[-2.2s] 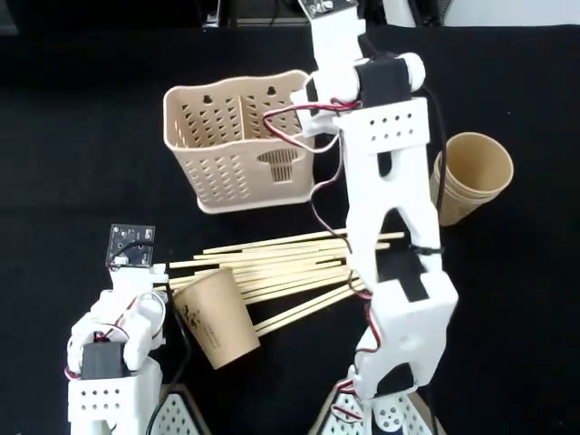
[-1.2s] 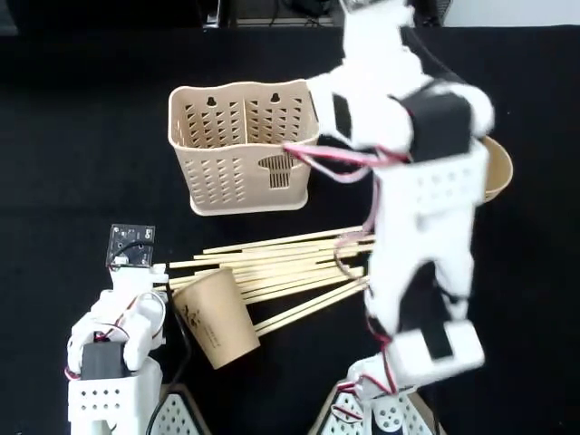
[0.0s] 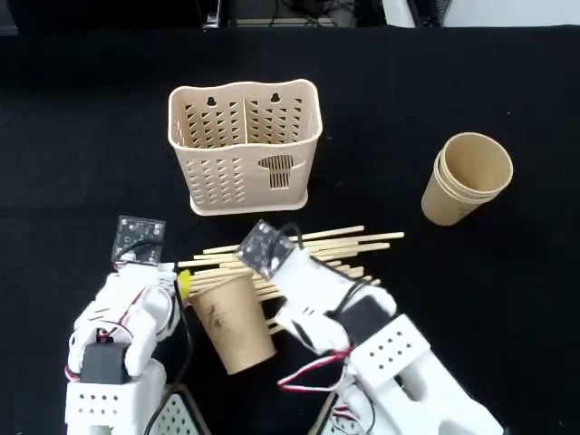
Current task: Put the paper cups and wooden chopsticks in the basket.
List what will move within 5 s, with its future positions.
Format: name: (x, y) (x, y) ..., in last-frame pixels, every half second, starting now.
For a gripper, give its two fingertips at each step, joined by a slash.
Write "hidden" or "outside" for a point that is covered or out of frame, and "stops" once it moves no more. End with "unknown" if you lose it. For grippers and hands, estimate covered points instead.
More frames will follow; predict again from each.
brown paper cup: (232, 324) (234, 324) (261, 313) (293, 303) (309, 318) (311, 338) (313, 327) (315, 331) (327, 331) (326, 340) (322, 330)
left gripper: (156, 269)/(186, 271) (161, 268)/(189, 272) (192, 272)/(215, 280) (228, 280)/(245, 292) (252, 291)/(265, 305) (259, 289)/(276, 302) (258, 269)/(283, 285) (261, 280)/(285, 298) (273, 314)/(296, 346) (280, 313)/(305, 343) (279, 295)/(308, 323)
right gripper: (256, 281)/(268, 271) (245, 303)/(255, 290) (274, 281)/(291, 269) (316, 253)/(338, 244) (343, 246)/(366, 239) (346, 255)/(369, 247) (349, 258)/(373, 249) stops

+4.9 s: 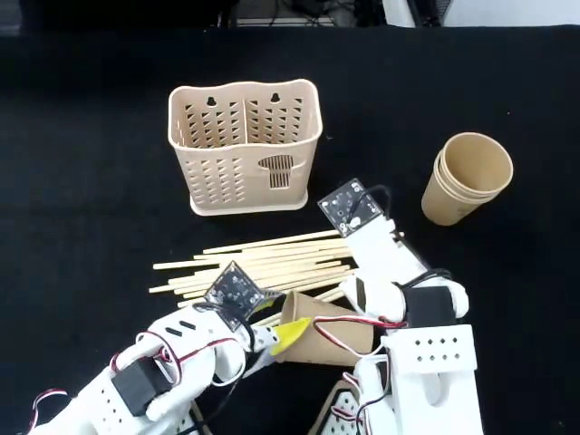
brown paper cup: (324, 328) (313, 329) (295, 308) (279, 291) (282, 295) (285, 296) (283, 285) (283, 278) (282, 275) (281, 271) (300, 248)
left gripper: (284, 293)/(310, 319) (274, 309)/(301, 336) (281, 317)/(295, 331) (286, 313)/(294, 317) (294, 322)/(300, 326) (298, 326)/(305, 331) (296, 313)/(303, 319) (293, 306)/(301, 313) (298, 300)/(304, 307) (292, 284)/(307, 299) (249, 257)/(280, 283)
right gripper: (349, 258)/(373, 249) (349, 258)/(373, 249) (349, 258)/(373, 249) (339, 257)/(367, 245) (313, 253)/(349, 236) (301, 248)/(345, 229) (290, 252)/(334, 231) (287, 262)/(326, 239) (294, 253)/(317, 242) (300, 248)/(311, 242) (323, 229)/(335, 223)

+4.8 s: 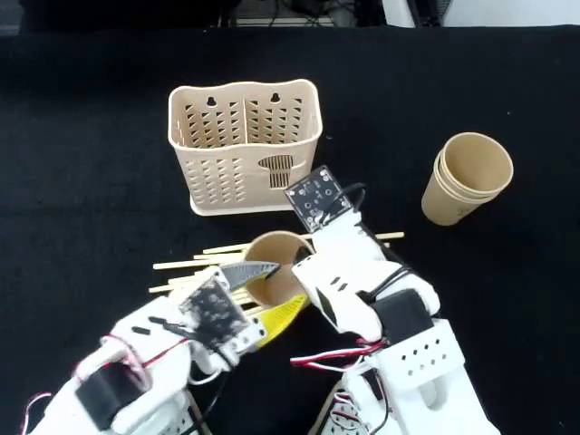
brown paper cup: (282, 269) (326, 216) (414, 164) (484, 126) (477, 146) (471, 168) (470, 172) stops
left gripper: (279, 266)/(307, 295) (204, 244)/(238, 264) (168, 245)/(201, 255) (139, 247)/(171, 247) stops
right gripper: (302, 249)/(312, 243) (355, 198)/(369, 194) (446, 154)/(459, 153) (517, 123)/(530, 124) (507, 140)/(519, 141) (503, 147)/(522, 149) (493, 156)/(517, 160) (479, 161)/(503, 165) (464, 166)/(489, 169) (468, 150)/(490, 153) (473, 135)/(490, 138)

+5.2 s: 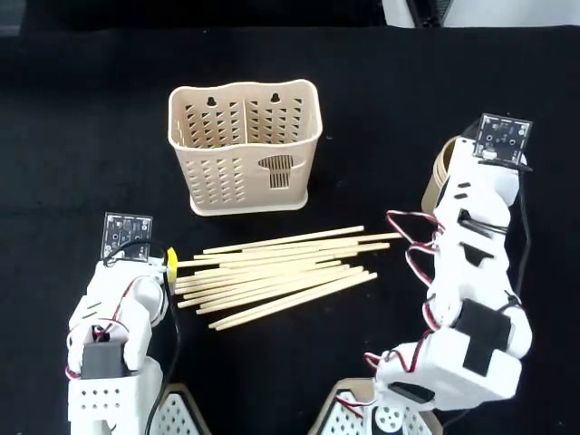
right gripper: (475, 131)/(491, 135) (475, 132)/(491, 136) (473, 132)/(490, 135) (481, 114)/(498, 117) (486, 97)/(501, 100) (385, 166)/(403, 163) (331, 211)/(348, 206) (308, 241)/(323, 234) (304, 247)/(318, 240) stops

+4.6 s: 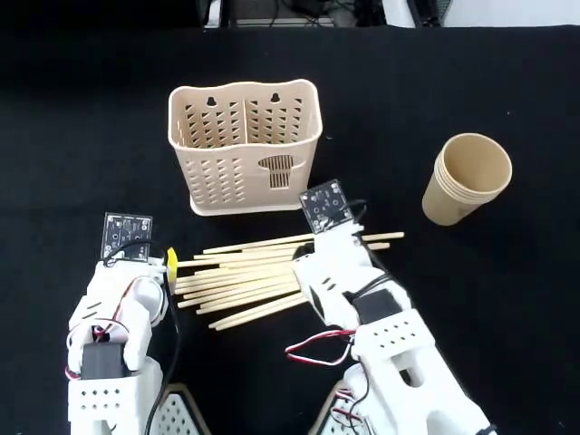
wooden chopstick: hidden hidden hidden (135, 188) (137, 190) (138, 190) (138, 190) (138, 190) (138, 190) (138, 190) (145, 205)
left gripper: (139, 247)/(171, 247) (139, 247)/(171, 247) (139, 247)/(171, 247) (139, 247)/(171, 247) (119, 248)/(155, 247) (103, 241)/(148, 240) (99, 237)/(150, 237) (116, 245)/(166, 246) (133, 253)/(184, 258) (136, 259)/(186, 266) (137, 261)/(186, 269)
right gripper: (304, 247)/(318, 240) (304, 247)/(318, 240) (304, 247)/(318, 240) (304, 247)/(318, 240) (304, 247)/(318, 240) (304, 247)/(318, 240) (305, 239)/(320, 232) (369, 191)/(394, 189) (483, 140)/(519, 146) (534, 142)/(566, 154) (520, 151)/(552, 161)

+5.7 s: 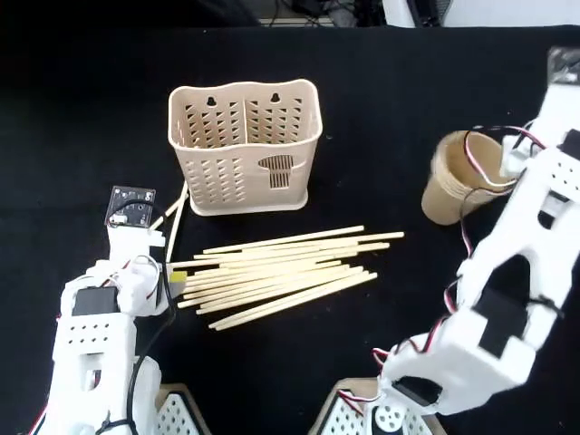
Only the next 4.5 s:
brown paper cup: (465, 175) (467, 176) (465, 176) (451, 140) (419, 100) (388, 72) (355, 63) (319, 66) (295, 78) (290, 102)
stack of brown paper cups: (463, 179) (465, 179) (463, 180) (450, 145) (419, 104) (388, 75) (355, 67) (319, 70) (295, 83) (290, 108)
left gripper: (139, 264)/(187, 274) (139, 264)/(187, 274) (139, 264)/(187, 274) (131, 250)/(183, 254) (81, 163)/(155, 154) (106, 121)/(174, 113) (137, 117)/(187, 113) (159, 129)/(185, 128) (173, 137)/(185, 138) (176, 139)/(187, 140)
right gripper: (501, 163)/(532, 171) (492, 154)/(520, 161) (485, 169)/(501, 173) (476, 140)/(488, 143) (451, 102)/(463, 104) (426, 74)/(439, 74) (394, 64)/(408, 63) (359, 65)/(372, 63) (332, 75)/(345, 72) (321, 99)/(333, 96)

